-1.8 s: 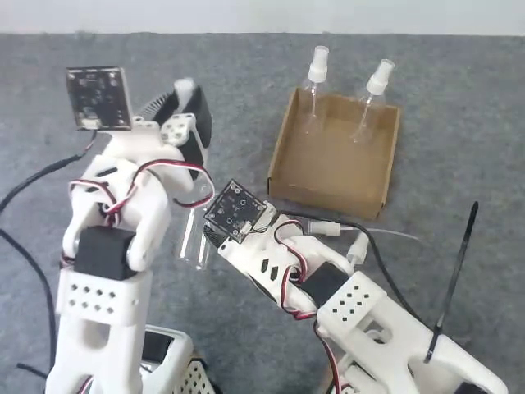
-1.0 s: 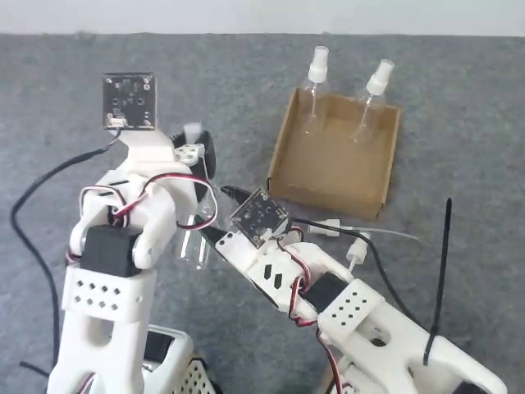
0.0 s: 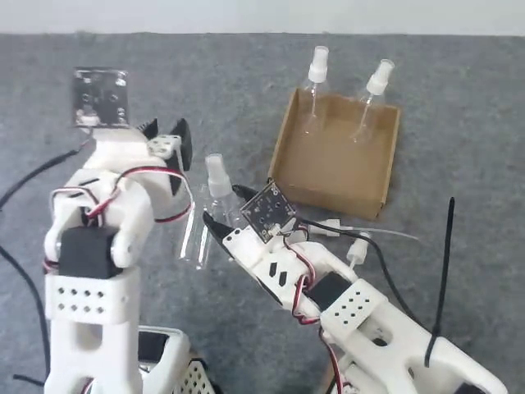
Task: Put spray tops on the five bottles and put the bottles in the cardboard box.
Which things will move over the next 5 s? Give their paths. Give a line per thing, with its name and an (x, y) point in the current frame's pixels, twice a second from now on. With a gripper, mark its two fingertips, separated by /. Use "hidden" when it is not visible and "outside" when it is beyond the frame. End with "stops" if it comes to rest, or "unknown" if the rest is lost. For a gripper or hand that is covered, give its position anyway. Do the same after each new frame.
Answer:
clear plastic bottle: (230, 222) (232, 221) (235, 219) (248, 196) (264, 167) (297, 166) (337, 145) (326, 135) (314, 135) (311, 135) (308, 137)
white spray top with tube: (220, 184) (223, 183) (226, 182) (240, 154) (258, 119) (293, 131) (341, 114) (329, 105) (317, 106) (314, 106) (311, 107)
left gripper: (156, 119)/(184, 118) (168, 132)/(195, 133) (180, 145)/(205, 148) (200, 166)/(235, 178) (222, 188)/(268, 212) (222, 184)/(268, 205) (214, 181)/(243, 192) (193, 171)/(202, 174) (189, 169)/(194, 170) stops
right gripper: (203, 213)/(232, 186) (206, 211)/(235, 186) (209, 210)/(238, 185) (221, 183)/(252, 161) (235, 149)/(269, 131) (270, 145)/(304, 129) (317, 123)/(350, 113) (311, 123)/(341, 116) (301, 127)/(330, 119) (298, 127)/(326, 120) (295, 129)/(323, 122)

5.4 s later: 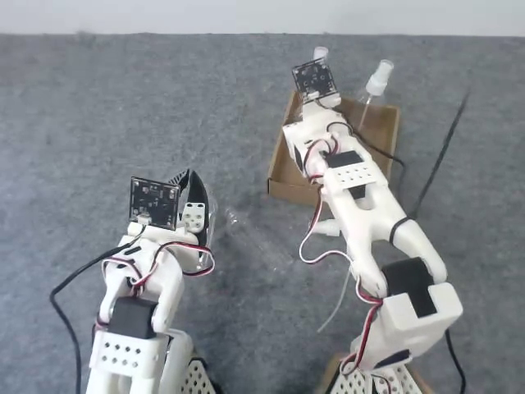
right gripper: (290, 133)/(319, 126) (291, 132)/(324, 123) (297, 137)/(332, 127) (311, 151)/(344, 140) (329, 180)/(358, 170) (339, 227)/(365, 220) (336, 244)/(364, 239) (339, 248)/(367, 244) (341, 252)/(367, 247) (342, 251)/(366, 248) (345, 248)/(364, 249)

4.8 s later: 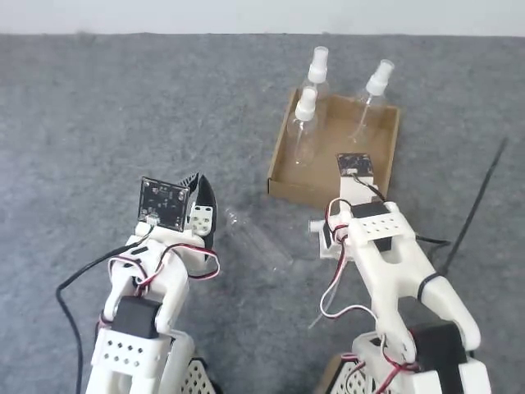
white spray top with tube: (348, 261) (348, 263) (352, 259) (281, 232) (233, 215) (218, 213) stops
left gripper: (199, 172)/(203, 174) (199, 172)/(203, 174) (199, 172)/(203, 174) (156, 171)/(163, 171) (136, 174)/(144, 173) (148, 183)/(155, 181) (149, 182)/(156, 181) (149, 182)/(156, 181) (149, 182)/(156, 181) (149, 182)/(156, 181) (153, 180)/(160, 179)
right gripper: (343, 249)/(365, 250) (347, 247)/(363, 249) (344, 243)/(360, 241) (270, 220)/(285, 215) (221, 205)/(236, 199) (210, 199)/(229, 198) (227, 204)/(250, 194) (294, 224)/(313, 209) (313, 242)/(325, 222) (320, 245)/(329, 223) (321, 242)/(330, 226)

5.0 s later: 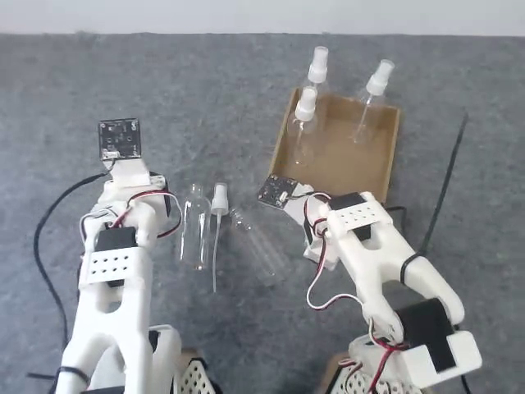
clear plastic bottle: (258, 247) (258, 247) (258, 247) (258, 247) (258, 247) (258, 247) (258, 247) (258, 247) (258, 247) (261, 246) (296, 248)
white spray top with tube: hidden (335, 248) (337, 248) (333, 243) (328, 238) (295, 204) (241, 208) (225, 208) (233, 205) stops
right gripper: (321, 242)/(330, 226) (317, 234)/(330, 221) (306, 226)/(323, 207) (309, 228)/(325, 212) (312, 230)/(326, 218) (280, 195)/(296, 186) (232, 197)/(249, 193) (217, 209)/(236, 202) (226, 227)/(247, 212) (236, 235)/(257, 220) (273, 239)/(294, 225)

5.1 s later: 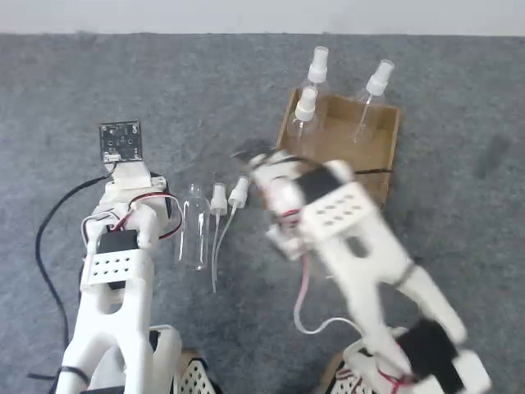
clear plastic bottle: (305, 248) (428, 231) (455, 248) hidden hidden hidden hidden hidden hidden hidden hidden
white spray top with tube: (235, 204) (235, 204) (235, 204) (235, 204) (230, 196) (211, 189) (184, 197) (184, 201) (184, 204) stops
clear plastic bottle: (194, 228) (194, 228) (194, 228) (192, 228) (189, 228) hidden (176, 228) stops
left gripper: (153, 181)/(161, 181) (177, 194)/(192, 197) (204, 182)/(225, 188) (229, 185)/(248, 190) (231, 182)/(244, 186) (213, 171)/(226, 175) (186, 173)/(201, 175) (186, 177)/(201, 178) (186, 181)/(202, 182) stops
right gripper: (282, 240)/(303, 226) (414, 223)/(439, 219) (448, 244)/(472, 240) (457, 252)/(482, 249) (459, 254)/(484, 251) (458, 255)/(483, 252) (456, 259)/(480, 254) stops

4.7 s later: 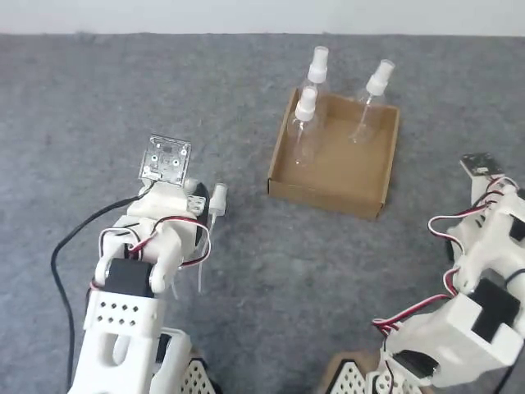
clear plastic bottle: hidden hidden hidden (256, 233) (243, 238) (231, 243) (228, 246) (230, 248) (230, 249) (228, 246) (227, 244)
white spray top with tube: (185, 206) (185, 206) (172, 180) (148, 149) (138, 126) (157, 123) (177, 131) (187, 143) (197, 160) (210, 187) (219, 204)
left gripper: (185, 182)/(202, 184) (185, 182)/(202, 184) (170, 154)/(191, 154) (137, 120)/(166, 117) (123, 93)/(154, 88) (143, 90)/(171, 85) (165, 99)/(191, 96) (175, 112)/(200, 109) (186, 127)/(212, 126) (197, 145)/(231, 149) (187, 142)/(226, 146)
right gripper: (451, 259)/(477, 254) (453, 258)/(478, 254) (408, 217)/(435, 210) (299, 219)/(325, 202) (225, 235)/(248, 212) (211, 240)/(233, 217) (208, 244)/(230, 220) (210, 246)/(232, 221) (210, 244)/(233, 217) (208, 237)/(232, 208) (206, 233)/(231, 204)

